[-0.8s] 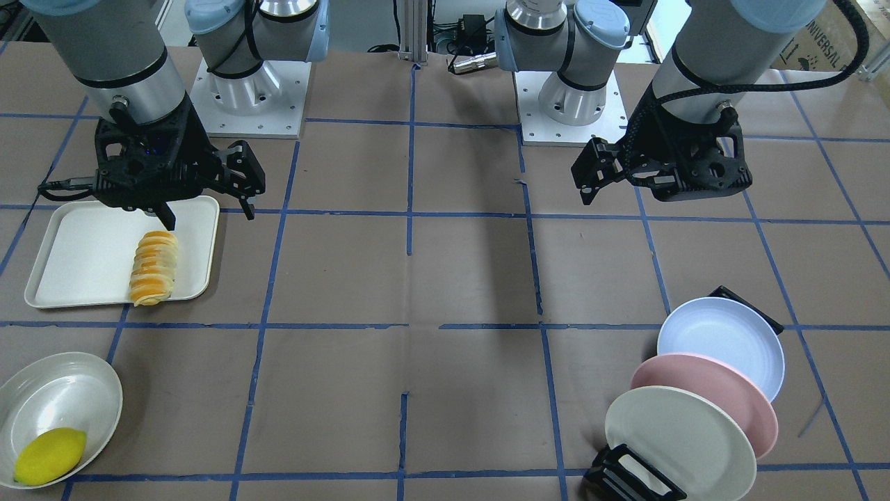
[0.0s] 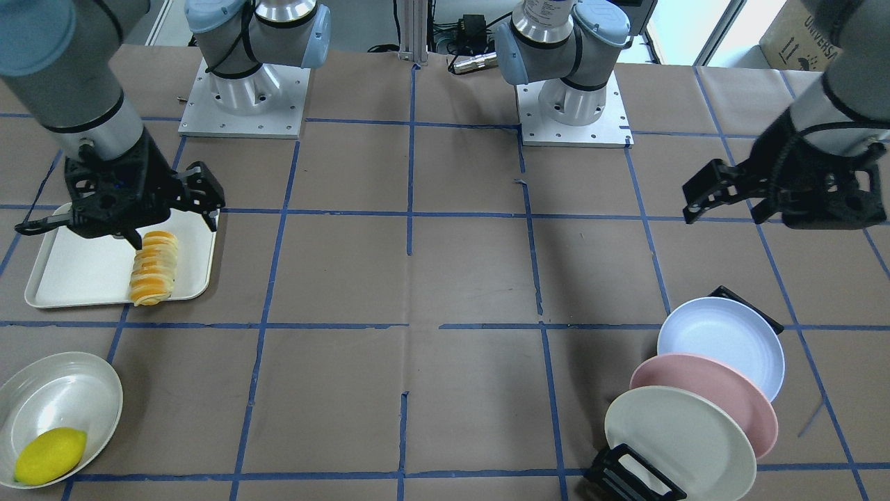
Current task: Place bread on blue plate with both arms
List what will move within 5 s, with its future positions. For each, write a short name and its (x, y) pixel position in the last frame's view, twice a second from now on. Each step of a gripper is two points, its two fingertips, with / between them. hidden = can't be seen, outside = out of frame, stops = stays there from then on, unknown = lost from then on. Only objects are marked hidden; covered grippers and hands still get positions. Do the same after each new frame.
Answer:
striped bread roll: (154, 269) (154, 269) (154, 269) (153, 269) (141, 265) (127, 261) (127, 257) (142, 255) (154, 256) stops
light blue plate: (720, 351) (720, 351) (720, 351) (720, 351) (720, 349) (719, 346) (726, 337) (724, 311) (678, 267) (600, 258) (505, 268)
robot's left gripper: (749, 219)/(687, 219) (829, 265)/(774, 258) (826, 329)/(777, 320) (804, 362)/(762, 355) (782, 364)/(747, 357) (768, 359)/(761, 358) (778, 351)/(775, 350) (791, 316)/(788, 315) (750, 267)/(747, 267) (653, 256)/(650, 255) (554, 281)/(550, 280)
robot's right gripper: (213, 229)/(145, 245) (151, 259)/(91, 274) (169, 267)/(114, 279) (169, 267)/(132, 275) (140, 272)/(129, 273) (113, 269)/(96, 272) (133, 257)/(113, 260) (152, 252)/(130, 255) (166, 247)/(143, 251) stops

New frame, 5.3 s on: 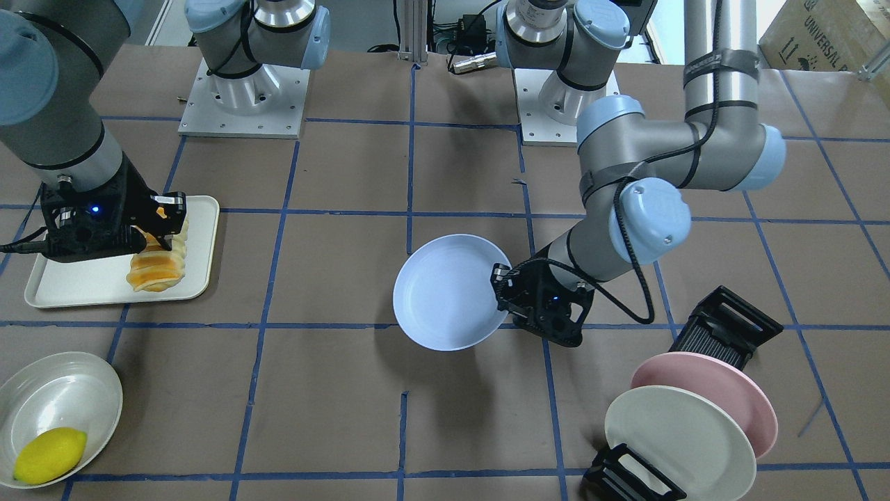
striped bread roll: (159, 255) (159, 255) (159, 254) (160, 254) (205, 251) (274, 248) (339, 249) (385, 276) (430, 303) stops
light blue plate: (453, 292) (427, 305) (409, 315) stops
robot's left gripper: (508, 305)/(505, 304) (464, 321)/(460, 320) (465, 329)/(450, 323) (544, 307)/(490, 293) (617, 236)/(556, 229) (653, 214)/(590, 213) (659, 208)/(596, 207) (654, 206)/(591, 203) stops
robot's right gripper: (168, 247)/(144, 250) (168, 247)/(144, 251) (169, 246)/(144, 249) (170, 245)/(145, 249) (185, 242)/(160, 245) (265, 232)/(241, 236) (349, 235)/(324, 241) (393, 244)/(365, 254) (422, 245)/(375, 265) (370, 251)/(312, 272) (279, 243)/(212, 255)

